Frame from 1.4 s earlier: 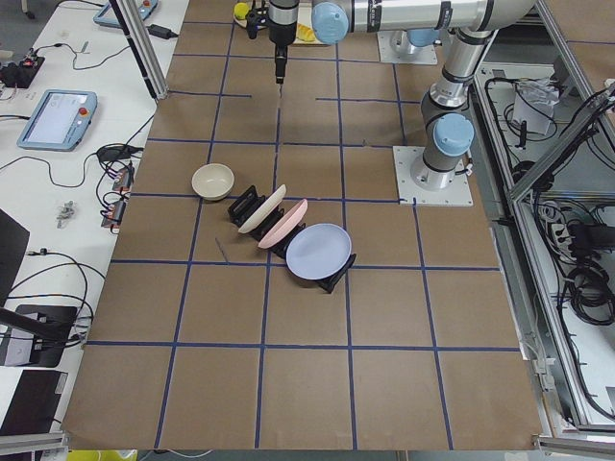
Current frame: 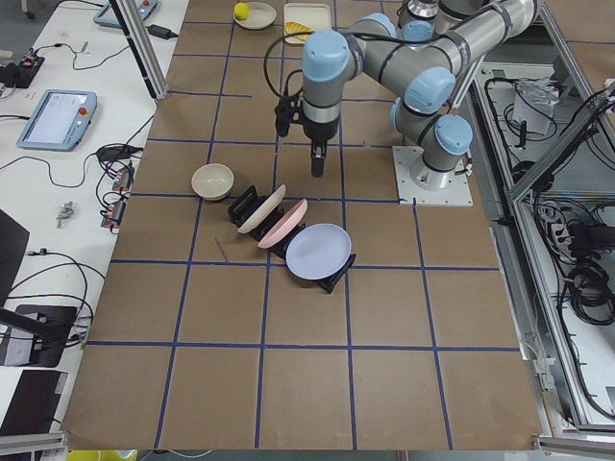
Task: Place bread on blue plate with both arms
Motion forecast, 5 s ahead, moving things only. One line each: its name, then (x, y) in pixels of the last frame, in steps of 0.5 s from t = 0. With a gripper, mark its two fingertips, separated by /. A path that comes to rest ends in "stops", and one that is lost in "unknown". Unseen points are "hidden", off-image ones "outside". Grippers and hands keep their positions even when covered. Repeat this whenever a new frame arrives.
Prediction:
blue plate: (318, 252) (318, 252) (318, 252) (318, 252) (318, 252) (318, 252) (318, 252) (318, 252) (322, 244) (328, 230) (326, 189)
robot's left gripper: (318, 177)/(320, 149) (338, 253)/(339, 220) (321, 282)/(323, 250) (302, 278)/(306, 248) (296, 287)/(300, 258) (296, 287)/(301, 259) (299, 287)/(303, 259) (302, 282)/(304, 265) (304, 276)/(304, 272) (312, 262)/(312, 259) (331, 216)/(331, 213)
robot's right gripper: outside (297, 8)/outside (297, 20)/(304, 8) (295, 29)/(301, 17) (293, 33)/(300, 21) (294, 37)/(301, 25) (293, 39)/(300, 29) (295, 38)/(297, 35) (294, 27)/(294, 25) (289, 1)/outside outside

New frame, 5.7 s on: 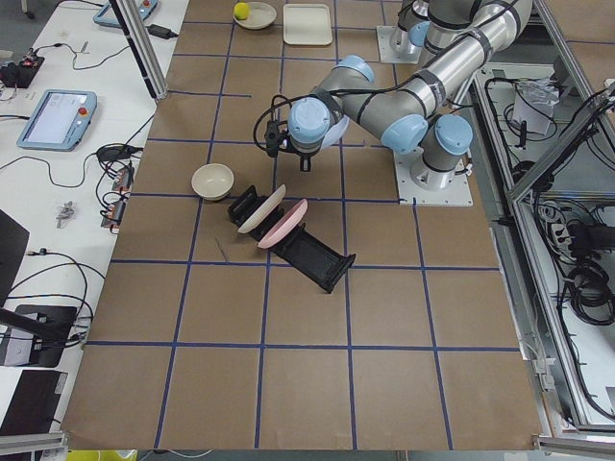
blue plate: (321, 126) (309, 112) (297, 99) (287, 89) (287, 100) stops
yellow bread: hidden hidden hidden hidden (301, 19) (299, 43) hidden hidden hidden (287, 97) (286, 101)
robot's left gripper: (305, 154)/(305, 152) (278, 122)/(278, 120) (278, 100)/(277, 98) (288, 104)/(287, 103) (290, 116)/(286, 102) (285, 133)/(285, 110) (284, 153)/(287, 132) (282, 125)/(286, 103) (285, 92)/(283, 69) (286, 94)/(285, 73) (288, 97)/(286, 76)
robot's right gripper: outside outside outside (297, 3)/(297, 1) (297, 25)/(297, 24) (296, 50)/(296, 48) (291, 71)/(291, 70) (285, 91)/(285, 89) (284, 95)/(284, 93) (283, 99)/(285, 86) (280, 90)/(282, 77)

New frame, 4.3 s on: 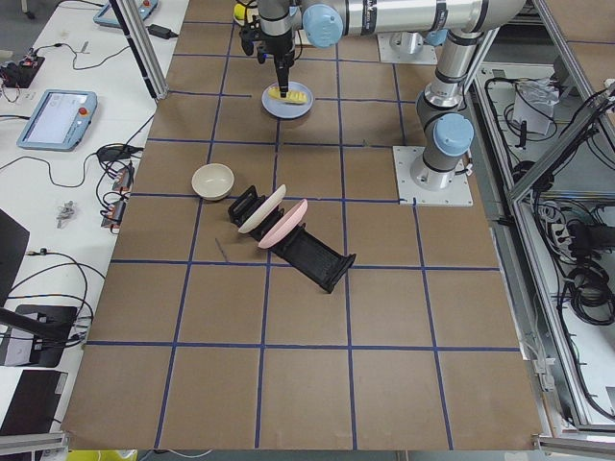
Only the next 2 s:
robot's right gripper: (283, 98)/(285, 90) (283, 97)/(285, 84) (274, 64)/(277, 51) (286, 4)/outside outside

